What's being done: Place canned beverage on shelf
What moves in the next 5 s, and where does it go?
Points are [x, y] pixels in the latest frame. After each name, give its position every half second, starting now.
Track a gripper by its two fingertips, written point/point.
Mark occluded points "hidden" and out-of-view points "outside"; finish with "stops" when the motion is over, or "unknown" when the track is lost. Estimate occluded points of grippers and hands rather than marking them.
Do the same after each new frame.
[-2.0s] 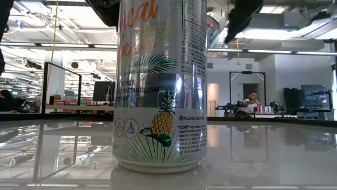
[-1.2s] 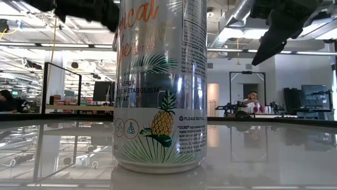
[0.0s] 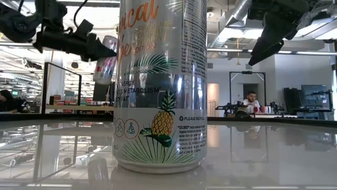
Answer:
white and pink Peach Vibe can: [106, 60] [102, 67] [99, 74] [98, 77] [97, 80] stops
robot's left gripper: [113, 56]/[116, 54] [109, 62]/[112, 59] [105, 68]/[109, 67] [104, 71]/[109, 71] [103, 73]/[109, 73] [102, 73]/[109, 72] [103, 69]/[110, 68] [98, 50]/[105, 48] [100, 40]/[105, 37] [99, 31]/[102, 24] [99, 55]/[100, 52]
robot's right gripper: [251, 56]/[250, 65] [246, 50]/[244, 60] [238, 42]/[238, 55] [231, 54]/[230, 64] [228, 51]/[226, 61] [228, 51]/[226, 61] [229, 51]/[227, 62] [228, 52]/[227, 62] [228, 52]/[227, 62] [228, 53]/[226, 62] [225, 55]/[225, 64]

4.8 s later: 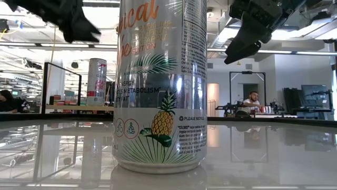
white and pink Peach Vibe can: [96, 82] [96, 82] [99, 82] [104, 83] [105, 83] [105, 83] [105, 83] [110, 84] [111, 84] [114, 91] [115, 96]
robot's left gripper: [100, 42]/[101, 36] [91, 66]/[92, 66] [89, 83]/[89, 83] [95, 86]/[95, 86] [90, 83]/[90, 83] [89, 84]/[89, 84] [94, 88]/[94, 88] [99, 90]/[99, 90] [97, 92]/[97, 92] [99, 82]/[99, 82] [103, 82]/[103, 82]

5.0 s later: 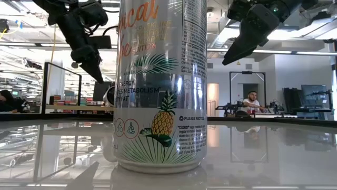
white and pink Peach Vibe can: [115, 96] [111, 96] [111, 96] [111, 96] [111, 96] [111, 96] [111, 96] [111, 96] [111, 95] [112, 94] [109, 80]
robot's left gripper: [103, 82]/[103, 82] [102, 78]/[102, 78] [102, 71]/[102, 71] [109, 70]/[101, 76] [123, 72]/[107, 85] [122, 72]/[106, 85] [121, 77]/[101, 89] [119, 87]/[97, 97] [123, 94]/[102, 104] [121, 94]/[106, 101] [119, 53]/[112, 58]

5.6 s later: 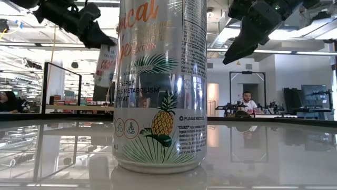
white and pink Peach Vibe can: [107, 62] [109, 77] [108, 82] [109, 84] [109, 84] [109, 84] [109, 84] [110, 84] [114, 85] stops
robot's left gripper: [114, 46]/[115, 43] [116, 62]/[116, 56] [116, 68]/[116, 63] [115, 69]/[117, 63] [119, 53]/[121, 46] [108, 56]/[108, 54] [105, 77]/[104, 77] [109, 82]/[109, 82] [110, 91]/[110, 91] [110, 89]/[110, 89] [116, 85]/[116, 85]
robot's right gripper: [225, 57]/[224, 64] [230, 58]/[227, 64] [230, 58]/[227, 65] [233, 62]/[230, 67] stops

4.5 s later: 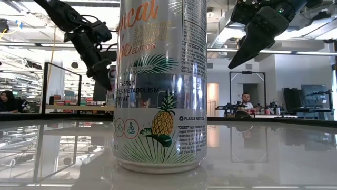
robot's left gripper: [110, 89]/[110, 89] [116, 85]/[116, 85] [118, 83]/[118, 83] [118, 82]/[118, 82] [120, 81]/[120, 81] [121, 61]/[121, 61] [128, 47]/[128, 47] [127, 37]/[127, 37] [127, 38]/[127, 36] [127, 40]/[127, 37] [126, 43]/[127, 41]
robot's right gripper: [232, 64]/[229, 68] [233, 64]/[230, 69] [232, 64]/[230, 69] [232, 63]/[229, 68] [235, 60]/[231, 67] [216, 61]/[220, 63] [194, 66]/[203, 70] [184, 75]/[194, 78] [187, 79]/[198, 81] [185, 74]/[196, 76] [186, 76]/[197, 78]

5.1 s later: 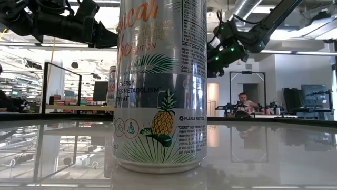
robot's left gripper: [126, 43]/[127, 42] [126, 44]/[127, 43] [126, 45]/[127, 43] [126, 45]/[127, 43] [126, 46]/[126, 45] [126, 47]/[126, 45] [127, 49]/[119, 40] [147, 49]/[140, 40] [165, 49]/[157, 38] [163, 52]/[156, 44] [149, 42]/[140, 35]
robot's right gripper: [186, 76]/[197, 78] [186, 75]/[197, 78] [187, 78]/[197, 80] [185, 87]/[195, 88] [185, 87]/[193, 88] [192, 57]/[193, 62] [164, 28]/[161, 36] [149, 22]/[145, 31] [150, 25]/[146, 34] [151, 29]/[147, 37] [166, 30]/[163, 38]

